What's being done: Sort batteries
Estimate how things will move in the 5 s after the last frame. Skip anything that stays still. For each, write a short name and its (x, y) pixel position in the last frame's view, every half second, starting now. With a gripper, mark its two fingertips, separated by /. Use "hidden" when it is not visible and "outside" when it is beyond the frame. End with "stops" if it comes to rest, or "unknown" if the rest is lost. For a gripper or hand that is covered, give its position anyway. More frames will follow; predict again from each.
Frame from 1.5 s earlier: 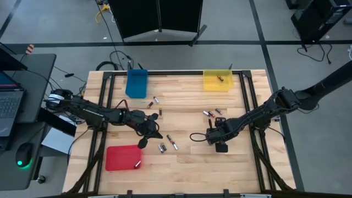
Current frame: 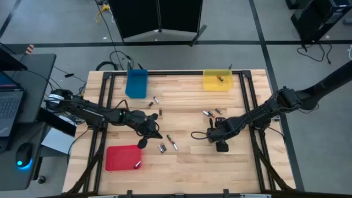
grey battery: hidden hidden hidden (230, 138) (234, 137) (240, 136) (246, 136) stops
robot's left gripper: (162, 138)/(162, 138) (162, 138)/(162, 138) (163, 136)/(163, 137) (175, 125)/(175, 125) (184, 118)/(184, 121) (187, 114)/(188, 119) (189, 115)/(189, 119) (192, 118)/(192, 123) (192, 118)/(192, 121) (192, 119)/(192, 120) (191, 115)/(191, 117)
robot's right gripper: (218, 144)/(217, 131) (218, 143)/(217, 135) (218, 140)/(218, 132) (202, 127)/(203, 119) (192, 123)/(193, 115) (189, 123)/(190, 114) (187, 123)/(188, 114) (187, 123)/(188, 114) (187, 123)/(188, 114) (187, 123)/(188, 114) (188, 122)/(190, 111)

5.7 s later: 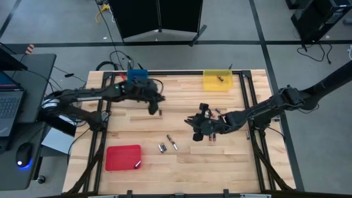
robot's left gripper: (163, 97)/(164, 99) (144, 90)/(145, 91) (140, 84)/(142, 84) (138, 85)/(139, 86) (137, 86)/(138, 87) (137, 87)/(139, 88) (137, 87)/(139, 89) (138, 83)/(141, 86) (141, 75)/(144, 78) (147, 83)/(150, 87) (152, 99)/(154, 104)
robot's right gripper: (187, 119)/(188, 117) (186, 116)/(187, 116) (187, 117)/(187, 116) (187, 117)/(187, 116) (187, 117)/(187, 116) (187, 117)/(187, 116) (187, 117)/(187, 116) (186, 114)/(186, 114) (186, 117)/(186, 116) (186, 122)/(186, 120) (186, 134)/(187, 130)

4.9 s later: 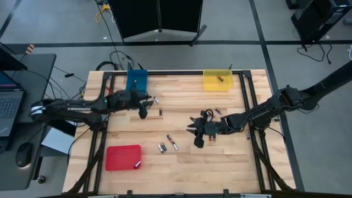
silver battery: (175, 146) (175, 146) (175, 146) (175, 146) (169, 151) (157, 148) (153, 143) (154, 140) stops
robot's left gripper: (152, 97)/(154, 101) (154, 105)/(155, 110) (154, 111)/(155, 116) (155, 117)/(155, 123) (154, 124)/(154, 129) (153, 120)/(153, 126) (147, 128)/(146, 133) (149, 136)/(148, 141) (153, 138)/(152, 146) (154, 138)/(153, 143) (154, 139)/(154, 141)
robot's right gripper: (187, 131)/(187, 127) (179, 143)/(180, 139) (174, 152)/(177, 145) (175, 150)/(178, 147) (174, 155)/(175, 153) (155, 147)/(156, 145) (154, 146)/(155, 143) (155, 141)/(155, 139) stops

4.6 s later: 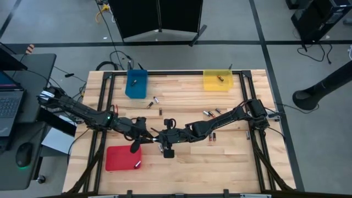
silver battery: (155, 139) (155, 139) (150, 142) (137, 148) (129, 149) (128, 150) (126, 153) hidden hidden (127, 148) (127, 148)
silver battery: (137, 164) (137, 164) (137, 164) (137, 164) (138, 163) (137, 157) (134, 154) (134, 152) hidden (134, 151) (134, 151)
robot's left gripper: (154, 139)/(153, 142) (154, 139)/(154, 140) (149, 140)/(149, 142) (133, 148)/(133, 150) (128, 148)/(128, 150) (127, 150)/(127, 153) (126, 150)/(126, 154) (129, 151)/(128, 155) (144, 151)/(144, 151) (158, 141)/(158, 141) (163, 124)/(163, 124)
robot's right gripper: (155, 140)/(155, 138) (155, 141)/(156, 134) (165, 135)/(166, 127) (167, 133)/(168, 127) (167, 133)/(168, 127) (167, 133)/(168, 127) (167, 133)/(168, 127) (168, 133)/(168, 128) (173, 132)/(173, 132) (180, 128)/(180, 128) (191, 120)/(191, 119)

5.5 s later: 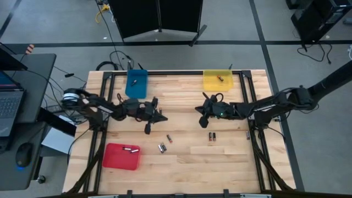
robot's right gripper: (195, 109)/(195, 108) (196, 113)/(197, 111) (197, 114)/(199, 110) (210, 110)/(213, 106) (214, 114)/(217, 111) (214, 116)/(216, 112) (213, 117)/(215, 113) (214, 117)/(215, 115) (211, 114)/(212, 113) (209, 97)/(210, 96) (217, 81)/(219, 80)

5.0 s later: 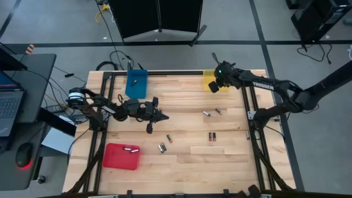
robot's right gripper: (217, 81)/(219, 80) (219, 83)/(221, 82) (217, 79)/(221, 77) (213, 83)/(213, 82) (210, 103)/(210, 103) (213, 129)/(214, 127) (215, 143)/(217, 133) (215, 143)/(216, 130) (215, 143)/(215, 132) (215, 142)/(215, 134) (201, 130)/(202, 122)

